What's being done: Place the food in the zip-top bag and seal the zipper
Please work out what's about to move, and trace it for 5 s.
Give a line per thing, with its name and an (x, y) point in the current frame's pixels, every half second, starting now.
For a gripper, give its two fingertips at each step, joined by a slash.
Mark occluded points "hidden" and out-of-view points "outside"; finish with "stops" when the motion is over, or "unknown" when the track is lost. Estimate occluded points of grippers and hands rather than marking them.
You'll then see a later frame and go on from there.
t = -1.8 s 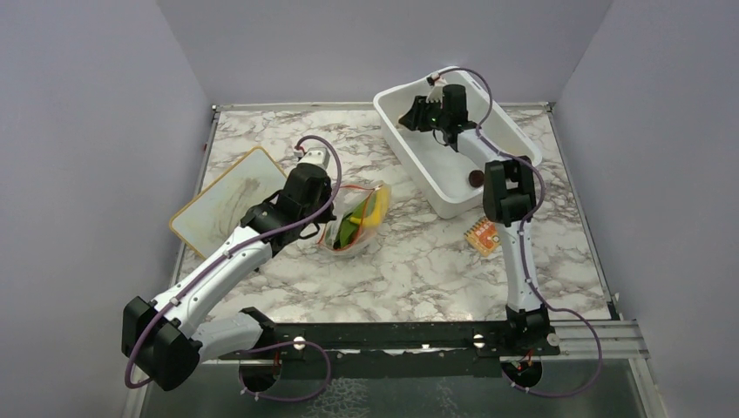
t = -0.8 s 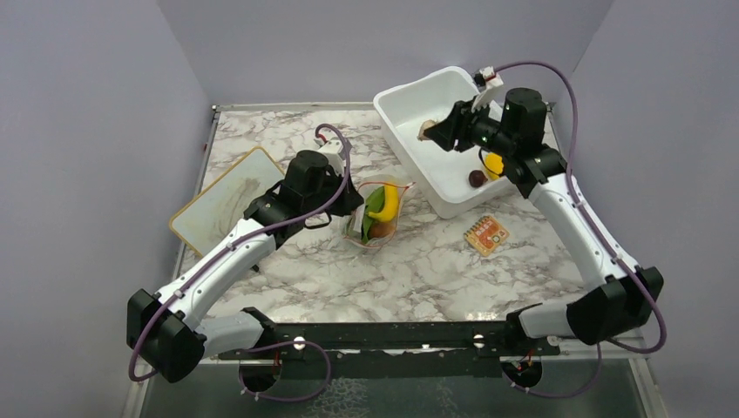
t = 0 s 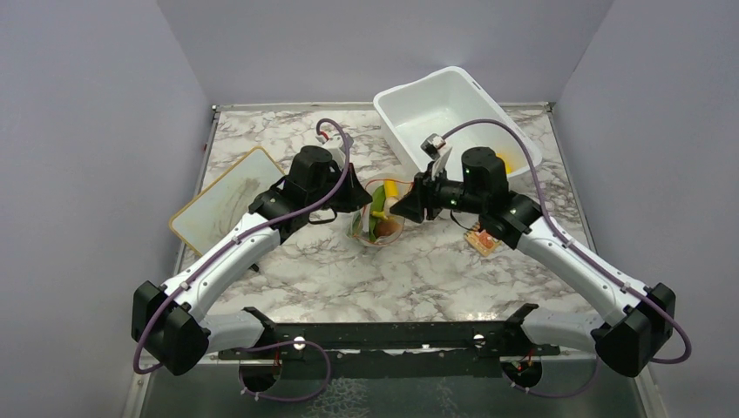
clear zip-top bag with orange zipper: (379, 212) (381, 212) (380, 213) (378, 214) (375, 216) (372, 219) (372, 220) (370, 223) (367, 225) stops
white plastic bin: (456, 139) (456, 139) (456, 139) (456, 139) (459, 139) (463, 139) (478, 136) stops
beige garlic bulb: (394, 208) (385, 221) (385, 220) (390, 218) (388, 221) (386, 224) (386, 224) (383, 226) stops
yellow-orange mango: (498, 165) (498, 165) (498, 165) (498, 165) (500, 167) (502, 169) (513, 175) (500, 181) (489, 186) stops
yellow banana: (389, 201) (391, 199) (391, 199) (389, 199) (387, 202) (385, 207) (384, 207) (383, 209) (382, 211) stops
green leafy vegetable: (376, 214) (377, 214) (375, 215) (371, 218) (369, 221) (366, 224) (366, 224) (364, 226) stops
round brown food item: (388, 227) (391, 226) (387, 228) (379, 232) (377, 235) (374, 239) (374, 239) (372, 241) stops
green cucumber: (358, 225) (361, 225) (356, 226) (348, 226) (345, 229) (343, 232) (343, 232) (341, 235) stops
robot's left gripper: (372, 197)/(372, 197) (374, 198)/(374, 198) (371, 201)/(371, 201) (365, 206)/(365, 206) (361, 209)/(361, 209) (359, 211)/(360, 211) (359, 211)/(359, 211) (357, 212)/(357, 212) stops
robot's right gripper: (393, 207)/(400, 200) (388, 210)/(401, 201) (390, 201)/(404, 193) (416, 175)/(435, 169) (415, 180)/(430, 171) (419, 173)/(424, 171) (420, 150)/(426, 150) (416, 134)/(425, 136) (411, 141)/(429, 130) (423, 173)/(435, 157) (419, 168)/(421, 165)

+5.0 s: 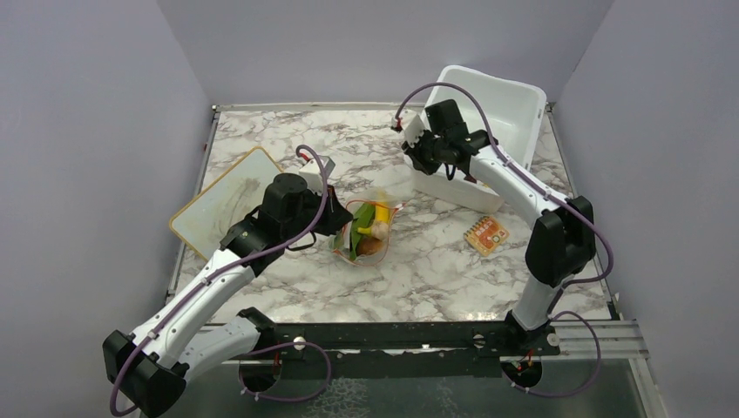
white plastic bin: (478, 137) (483, 140) (487, 142) (493, 145) (499, 148) (501, 153) (497, 155) (495, 156) (495, 156) (498, 154) (505, 150)
dark purple plum: (469, 178) (466, 180) (464, 182) (459, 180) (453, 174) (448, 173) (444, 172) (442, 171) (441, 171) (441, 171) hidden
yellow-orange mango: (485, 188) (485, 191) (485, 193) (475, 191) (457, 185) (447, 182) (446, 180) (445, 178) hidden hidden hidden
robot's right gripper: (416, 166)/(419, 163) (421, 171)/(433, 156) (430, 176)/(434, 171) (422, 150)/(426, 148) (422, 123)/(427, 124) (416, 122)/(428, 126) (425, 132)/(445, 120) (450, 182)/(461, 163) (450, 186)/(457, 170) (454, 187)/(463, 167) (457, 175)/(459, 170)

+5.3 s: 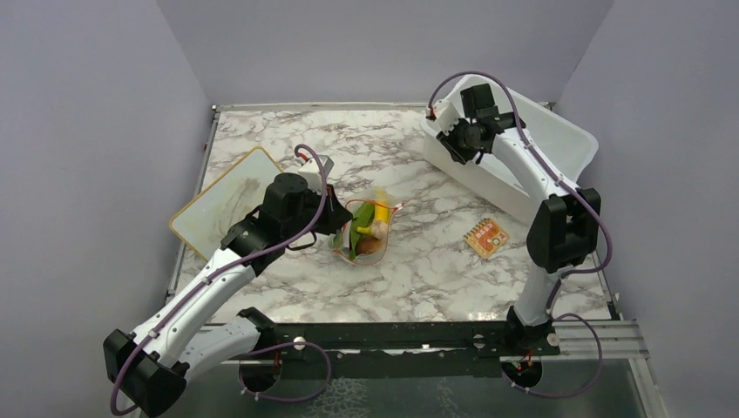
white plastic bin: (509, 148) (514, 135) (506, 141) (500, 144) (495, 145) stops
robot's right gripper: (455, 157)/(460, 152) (448, 124)/(455, 121) (438, 113)/(445, 113) (420, 114)/(437, 118) (434, 88)/(459, 90) (471, 113)/(489, 111) (475, 137)/(492, 135) (470, 144)/(488, 142) (467, 147)/(481, 145) (470, 148)/(482, 147) (472, 136)/(485, 135)

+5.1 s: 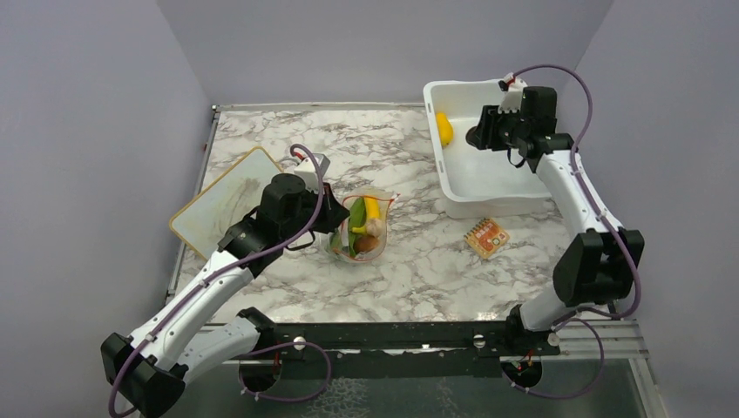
dark purple plum: (475, 136) (425, 162) (399, 185) (373, 209) (363, 208) (353, 206) (348, 209) stops
yellow banana: (371, 214) (371, 211) (367, 211) (364, 211) (363, 213) (362, 214) (360, 219) stops
green leafy vegetable: (354, 225) (358, 223) (357, 228) (357, 234) (354, 236) (351, 239) (346, 241) (344, 243) (343, 245) stops
robot's right gripper: (470, 138)/(483, 137) (424, 167)/(435, 160) (376, 227)/(383, 216) (370, 217)/(379, 207) (361, 220)/(379, 203) (369, 220)/(384, 202) (398, 167)/(417, 154) (462, 125)/(485, 122) (450, 133)/(471, 132) (441, 128)/(461, 126) (437, 125)/(456, 123)

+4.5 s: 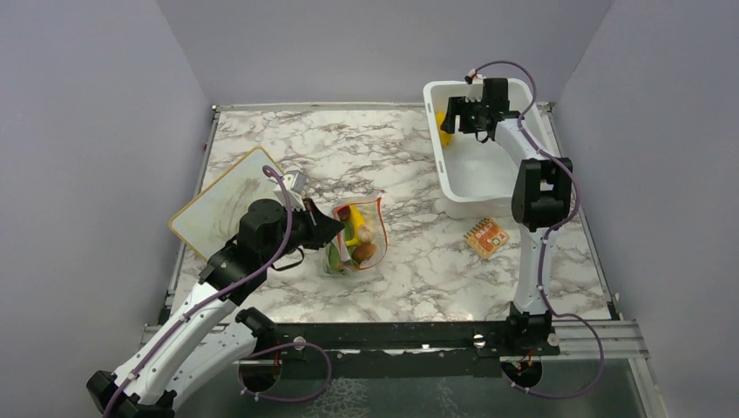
clear zip-top bag with orange zipper: (354, 236) (356, 235) (357, 233) (357, 230) (358, 227) (358, 224) (361, 225) (364, 226) stops
yellow-orange mango: (445, 128) (445, 128) (445, 129) (439, 136) (432, 146) (424, 156) (407, 177) (392, 194) (377, 211) (373, 216) (369, 221)
round brown food item: (363, 251) (365, 250) (367, 246) (367, 243) (366, 240) (366, 237) (369, 237) (373, 237) stops
robot's left gripper: (343, 223)/(343, 223) (347, 220)/(347, 220) (348, 217)/(348, 217) (348, 213)/(349, 213) (349, 211)/(349, 211) (350, 209)/(350, 209) (349, 209)/(349, 209) (352, 211)/(352, 211) (357, 210)/(357, 210) stops
robot's right gripper: (441, 128)/(460, 126) (437, 125)/(455, 123) (438, 131)/(452, 129) (445, 129)/(460, 127) (454, 125)/(471, 122) (424, 161)/(439, 156) (405, 214)/(414, 209) (386, 221)/(396, 219) (377, 216)/(389, 215) (375, 214)/(391, 213) (383, 202)/(397, 200)

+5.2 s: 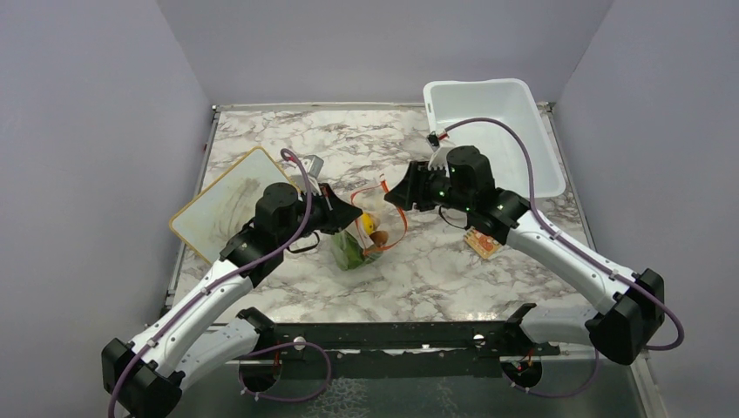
yellow-orange mango: (367, 223) (368, 225) (368, 226) (367, 226) (366, 226) (374, 218) (387, 208) stops
green leafy vegetable: (351, 249) (350, 250) (349, 251) (349, 252) (349, 252) (355, 252) (366, 254) stops
green cucumber: (339, 245) (339, 245) (338, 246) (338, 246) (338, 246) (341, 241) (344, 232) (342, 229) stops
robot's left gripper: (362, 210)/(362, 210) (365, 211)/(365, 211) (365, 214)/(365, 214) (365, 214)/(365, 214) (365, 215)/(365, 215) (355, 211)/(363, 215) (354, 209)/(362, 220) (386, 232)/(391, 245) (408, 254)/(410, 269) (406, 257)/(408, 274) (403, 258)/(403, 259)
robot's right gripper: (386, 196)/(399, 194) (379, 182)/(393, 183) (377, 181)/(389, 182) (382, 184)/(395, 185) (379, 187)/(385, 188) (379, 183)/(380, 182) (386, 181)/(390, 178) (413, 180)/(428, 178) (423, 177)/(439, 176) stops

